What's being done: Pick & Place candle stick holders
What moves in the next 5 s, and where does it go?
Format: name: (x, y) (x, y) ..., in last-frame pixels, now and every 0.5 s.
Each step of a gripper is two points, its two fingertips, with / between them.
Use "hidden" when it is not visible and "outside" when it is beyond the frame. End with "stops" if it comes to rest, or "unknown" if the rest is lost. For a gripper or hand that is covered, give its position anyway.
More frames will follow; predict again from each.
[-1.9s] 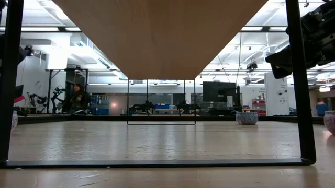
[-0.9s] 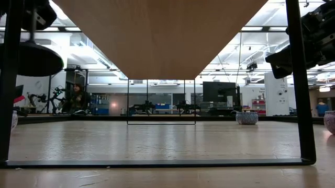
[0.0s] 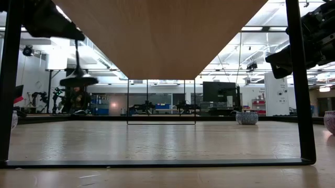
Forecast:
black candlestick holder: (79, 68) (87, 65) (95, 62) (100, 61) hidden hidden hidden hidden hidden hidden hidden
robot's left gripper: (95, 31)/(95, 31) (99, 43)/(99, 43) (107, 36)/(107, 36) (112, 26)/(113, 26) (122, 19)/(122, 19) (139, 29)/(139, 29) (146, 38)/(147, 38) (148, 38)/(148, 38) (149, 40)/(149, 39) (147, 42)/(150, 40) (141, 44)/(143, 42)

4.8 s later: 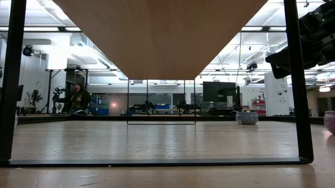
white patterned candle holder: (7, 121) (7, 121) (7, 121) (7, 121) (7, 121) (9, 121) (10, 121) (11, 121) (14, 115) (28, 86) (46, 30)
robot's left gripper: (145, 44)/(148, 41) (132, 47)/(134, 45) (115, 48)/(115, 44) (76, 74)/(72, 70) (50, 96)/(45, 94) (42, 103)/(36, 102) (43, 105)/(37, 103) (40, 107)/(36, 106) (38, 108)/(38, 108) (55, 89)/(55, 89) (82, 31)/(82, 31)

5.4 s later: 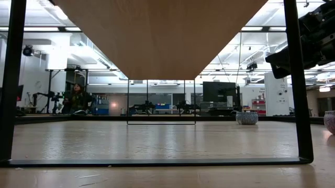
robot's left gripper: (108, 16)/(108, 16) (130, 2)/(130, 2) (129, 4)/(129, 4) outside outside (119, 0)/outside outside outside (94, 26)/(94, 26) (82, 37)/(82, 37) (72, 38)/(72, 38)

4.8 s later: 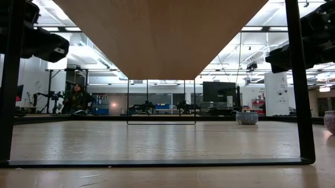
blue-grey patterned candle holder: (247, 118) (247, 118) (247, 118) (247, 118) (247, 118) (248, 118) (250, 116) (246, 92) (242, 61) (237, 31) hidden
robot's right gripper: (267, 59)/(267, 59) (262, 34)/(262, 34) (251, 49)/(251, 49) (244, 82)/(243, 81) (252, 109)/(251, 106) (255, 114)/(253, 112) (254, 113)/(254, 113) (257, 106)/(257, 106) (249, 66)/(249, 66) (243, 24)/(243, 24) outside

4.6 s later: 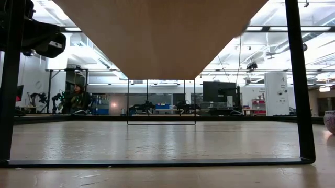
robot's right gripper: (241, 17)/(241, 18) outside outside outside outside outside outside outside outside outside outside

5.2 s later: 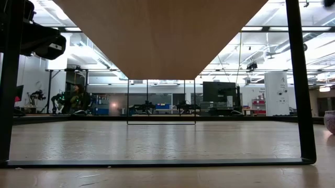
pink patterned candle holder: (333, 123) (333, 123) (333, 123) (333, 123) (333, 121) (329, 103) (293, 39) hidden hidden hidden hidden
robot's right gripper: (325, 5)/(317, 9) outside outside outside outside outside (309, 24)/(309, 24) outside outside outside outside

